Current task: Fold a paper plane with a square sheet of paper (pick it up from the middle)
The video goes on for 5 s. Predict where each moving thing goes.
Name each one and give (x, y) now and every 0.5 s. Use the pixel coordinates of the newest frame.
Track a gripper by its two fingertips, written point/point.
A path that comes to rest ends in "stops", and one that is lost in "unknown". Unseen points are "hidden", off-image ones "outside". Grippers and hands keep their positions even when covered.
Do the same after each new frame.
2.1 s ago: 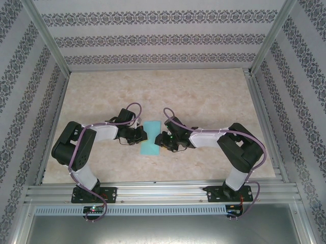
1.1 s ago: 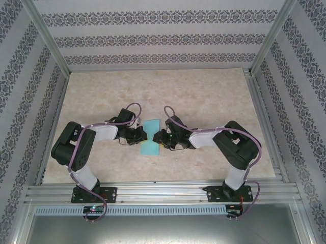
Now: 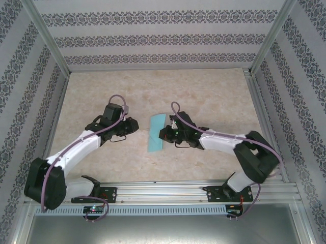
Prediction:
light blue folded paper: (156, 133) (190, 122) (174, 134) (167, 139) (165, 139) (162, 140) stops
robot's left gripper: (136, 127)/(138, 126) (116, 131)/(124, 127) (100, 134)/(111, 128) (104, 136)/(115, 131) (123, 137)/(132, 133) (136, 137)/(140, 135) (149, 136)/(153, 135) (155, 134)/(158, 133) stops
robot's right gripper: (159, 136)/(160, 136) (189, 125)/(190, 125) (167, 138)/(169, 137) (158, 136)/(162, 137) (157, 142)/(159, 142) (152, 141)/(155, 142) (171, 140)/(174, 142) (172, 144)/(175, 146) (169, 143)/(173, 145) (169, 142)/(174, 145) (167, 144)/(172, 147)

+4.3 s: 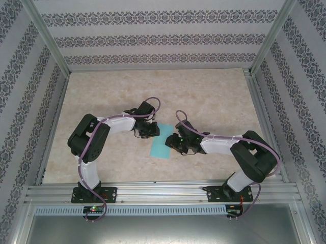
robot's left gripper: (156, 135)/(158, 135) (156, 136)/(158, 135) (156, 136)/(158, 135) (155, 136)/(157, 135) (154, 136)/(156, 135) (154, 136)/(156, 135) (154, 136)/(156, 135) (153, 136)/(156, 135) (153, 133)/(157, 132) (152, 139)/(157, 138) (155, 154)/(161, 159)
robot's right gripper: (167, 144)/(171, 146) (168, 144)/(172, 147) (167, 144)/(171, 147) (167, 144)/(171, 147) (167, 145)/(171, 148) (166, 144)/(170, 147) (165, 139)/(168, 142) (165, 140)/(167, 142) (162, 140)/(165, 142) (162, 140)/(164, 142) (161, 140)/(162, 140)

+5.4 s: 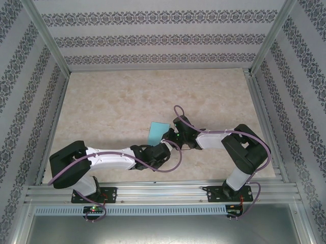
robot's left gripper: (155, 153)/(160, 160) (158, 153)/(158, 154) (159, 153)/(159, 153) (159, 151)/(159, 151) (159, 151)/(159, 151) (158, 148)/(158, 148) (155, 146)/(155, 146) (154, 146)/(154, 146) stops
robot's right gripper: (162, 141)/(163, 141) (163, 141)/(165, 143) (168, 135)/(173, 138) (166, 130)/(167, 131) (160, 130)/(162, 131) (162, 133)/(164, 133) stops

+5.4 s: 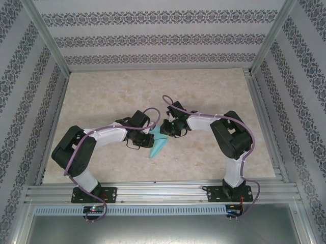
robot's right gripper: (162, 133)/(163, 134) (162, 133)/(163, 134) (161, 133)/(163, 133) (161, 133)/(163, 133) (161, 133)/(163, 133) (161, 132)/(164, 133) (171, 135)/(171, 135) (153, 153)/(153, 153) (153, 155)/(153, 155) (154, 155)/(154, 155) (157, 147)/(157, 147)

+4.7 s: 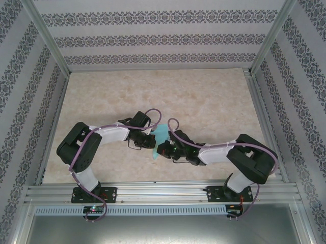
robot's right gripper: (157, 151)/(157, 151) (156, 146)/(156, 146) (155, 145)/(155, 145) (157, 149)/(157, 149) (156, 149)/(156, 149) (155, 148)/(155, 148) (155, 148)/(155, 148) (156, 150)/(156, 150) (158, 145)/(158, 145) (160, 143)/(160, 143) (161, 143)/(162, 144)

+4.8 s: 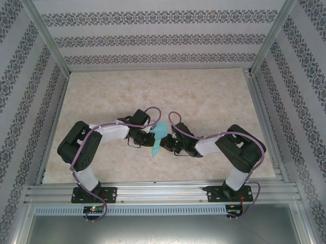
robot's left gripper: (153, 145)/(153, 145) (153, 145)/(153, 145) (153, 145)/(153, 145) (153, 145)/(153, 145) (153, 145)/(153, 145) (153, 145)/(153, 145) (152, 144)/(153, 145) (150, 143)/(153, 143) (153, 139)/(156, 140) (159, 152)/(161, 152) (157, 155)/(159, 155)
robot's right gripper: (161, 144)/(161, 144) (164, 137)/(164, 137) (163, 139)/(163, 139) (163, 134)/(163, 134) (166, 137)/(166, 137) (163, 134)/(163, 134) (161, 138)/(161, 138) stops

